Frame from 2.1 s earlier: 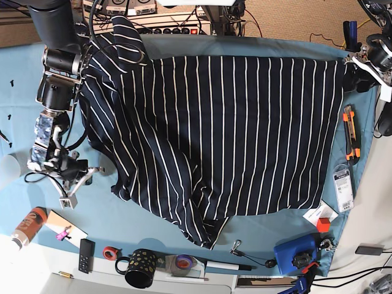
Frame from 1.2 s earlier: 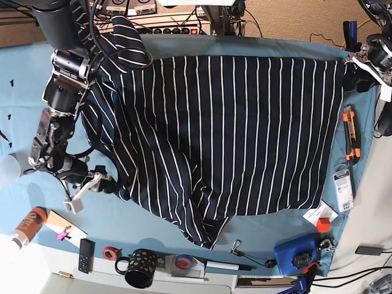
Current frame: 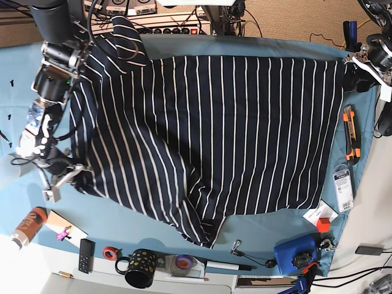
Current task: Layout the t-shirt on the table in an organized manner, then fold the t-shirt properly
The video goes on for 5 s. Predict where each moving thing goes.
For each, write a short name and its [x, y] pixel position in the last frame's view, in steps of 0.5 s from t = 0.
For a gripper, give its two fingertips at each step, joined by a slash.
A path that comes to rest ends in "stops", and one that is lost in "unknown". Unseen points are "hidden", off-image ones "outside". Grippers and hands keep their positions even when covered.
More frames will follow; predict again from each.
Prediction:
navy striped t-shirt: [205, 134] [190, 133] [179, 133] [176, 134] [176, 134] [176, 134] [176, 134] [176, 134] [176, 134] [174, 132] [171, 130]
robot's left gripper: [360, 93]/[348, 92] [360, 93]/[348, 92] [363, 110]/[351, 109] [336, 122]/[323, 118] [367, 108]/[357, 106] [381, 77]/[371, 77] [381, 76]/[371, 77] [380, 79]/[370, 79] [379, 80]/[370, 80] [377, 77]/[367, 77] [320, 73]/[310, 70]
robot's right gripper: [87, 178]/[85, 178] [48, 179]/[47, 178] [40, 175]/[39, 174] [48, 170]/[41, 167] [33, 162]/[30, 159] [43, 110]/[42, 107] [67, 71]/[62, 70] [77, 57]/[72, 56] [96, 60]/[90, 60] [78, 58]/[77, 58] [54, 64]/[54, 64]

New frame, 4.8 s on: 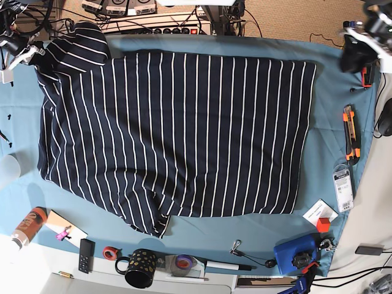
robot's left gripper: [356, 73]/[346, 72] [306, 70]/[291, 65] [313, 71]/[299, 69] [305, 68]/[301, 67] [309, 66]/[308, 66] [308, 71]/[307, 71] [314, 78]/[314, 78] [325, 68]/[310, 68] [313, 64]/[301, 64] [311, 75]/[301, 75] [312, 81]/[311, 81]
robot's right gripper: [54, 64]/[54, 64] [54, 64]/[54, 64] [54, 64]/[54, 64] [54, 64]/[54, 64] [55, 57]/[55, 56] [56, 60]/[55, 60] [54, 74]/[53, 74] stops

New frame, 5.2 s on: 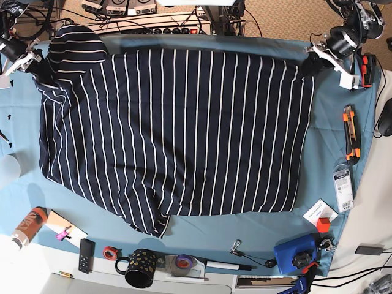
navy striped t-shirt: [170, 129] [167, 136] [164, 144] [163, 151] [162, 159] [161, 162] stops
robot's left gripper: [309, 78]/[308, 78] [314, 91]/[313, 90] [310, 118]/[309, 118] [326, 129]/[324, 129] [310, 153]/[309, 153] [310, 165]/[309, 165] [301, 172]/[300, 172] [301, 177]/[297, 176] [303, 176]/[294, 174] [338, 175]/[329, 174] [345, 140]/[336, 140]
robot's right gripper: [54, 75]/[54, 75] [52, 86]/[52, 86] [46, 94]/[46, 94] [60, 101]/[60, 101] [48, 113]/[48, 113] [55, 129]/[55, 128] [50, 148]/[49, 148] [62, 152]/[62, 152] [63, 161]/[56, 160] [16, 153]/[10, 150] [24, 112]/[19, 108]

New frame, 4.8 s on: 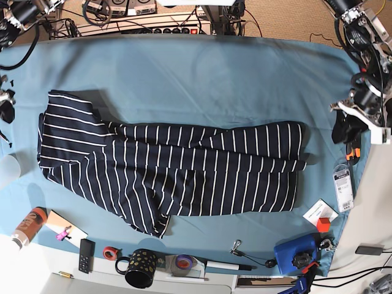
navy striped t-shirt: [161, 165] [161, 165] [162, 166] [170, 169] stops
robot's right gripper: [15, 119]/[9, 116] [54, 110]/[48, 107] [69, 110]/[67, 109] [65, 150]/[65, 149] [65, 167]/[65, 167] [71, 188]/[70, 188] [72, 158]/[67, 158] [39, 159]/[31, 157] [47, 121]/[39, 118] [49, 119]/[41, 116] [38, 128]/[32, 124]

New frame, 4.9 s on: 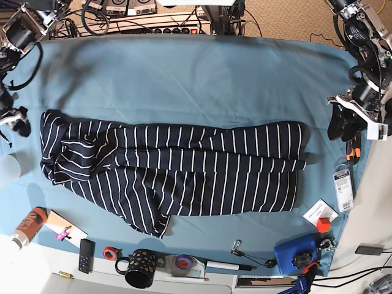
navy striped t-shirt: [168, 169] [168, 169] [168, 169] [168, 169] [168, 169] [165, 168] [162, 163] [161, 158] [160, 150] [157, 137] [159, 127]
robot's left gripper: [346, 141]/[334, 140] [344, 141]/[332, 140] [302, 142]/[289, 140] [300, 142]/[288, 141] [290, 141]/[280, 142] [288, 140]/[286, 140] [295, 142]/[293, 142] [300, 131]/[298, 131] [301, 117]/[300, 117] [303, 105]/[302, 105] [300, 94]/[299, 94]
robot's right gripper: [31, 132]/[25, 128] [51, 130]/[47, 125] [57, 126]/[54, 122] [57, 126]/[53, 122] [59, 123]/[56, 119] [35, 127]/[34, 126] [21, 128]/[20, 127] [22, 123]/[21, 123] [11, 124]/[11, 123] [8, 100]/[7, 99] [11, 82]/[10, 81]

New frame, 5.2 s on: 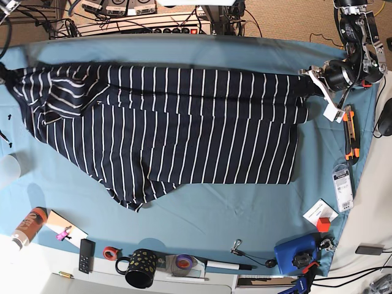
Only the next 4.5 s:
robot's left gripper: [300, 92]/[299, 92] [304, 92]/[295, 91] [364, 99]/[354, 99] [367, 101]/[358, 101] [367, 101]/[358, 102] [365, 101]/[356, 102] [365, 101]/[356, 102] [365, 102]/[356, 103] [337, 112]/[327, 110] [316, 129]/[305, 126]
robot's right gripper: [18, 80]/[17, 79] [25, 82]/[23, 80] [6, 99]/[4, 97] [41, 98]/[40, 96] [44, 106]/[40, 106] [69, 79]/[62, 80] [52, 77]/[51, 77] [40, 89]/[32, 89] [23, 144]/[14, 145] [74, 162]/[65, 163]

